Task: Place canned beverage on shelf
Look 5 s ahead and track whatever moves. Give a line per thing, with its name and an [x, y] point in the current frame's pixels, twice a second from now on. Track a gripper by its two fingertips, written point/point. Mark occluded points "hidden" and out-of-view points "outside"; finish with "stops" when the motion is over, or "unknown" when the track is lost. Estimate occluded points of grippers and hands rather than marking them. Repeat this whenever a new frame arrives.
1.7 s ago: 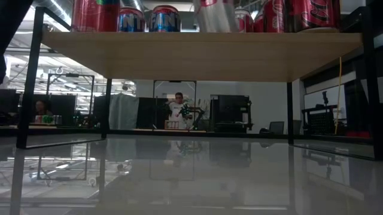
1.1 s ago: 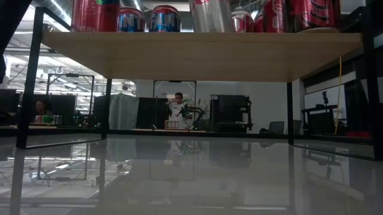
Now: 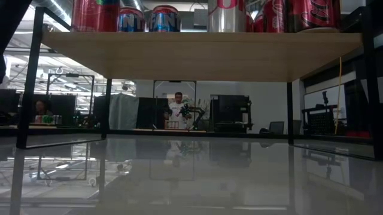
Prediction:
silver Diet Coke can: [227, 11] [227, 11] [227, 11] [229, 11] [238, 11] [245, 11] stops
black gripper: outside outside outside [197, 13]/[201, 11] [214, 11]/[218, 9] [221, 11]/[226, 9] outside outside outside outside outside

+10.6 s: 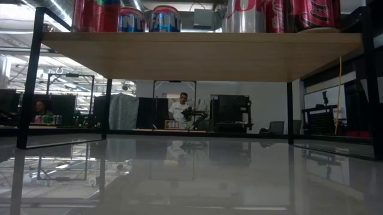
silver Diet Coke can: [247, 11] [247, 11] [247, 11] [257, 14] stops
red and blue Fanta can: [96, 10] [96, 10] [96, 10] [113, 13] stops
wooden shelf with black frame: [200, 64] [200, 64] [200, 64] [212, 67] stops

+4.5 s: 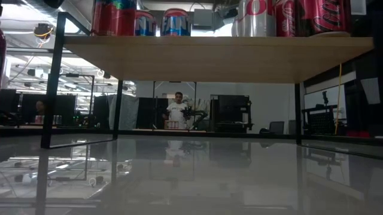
red and blue Fanta can: [1, 51] hidden hidden hidden [169, 2] [169, 10] [157, 13] stops

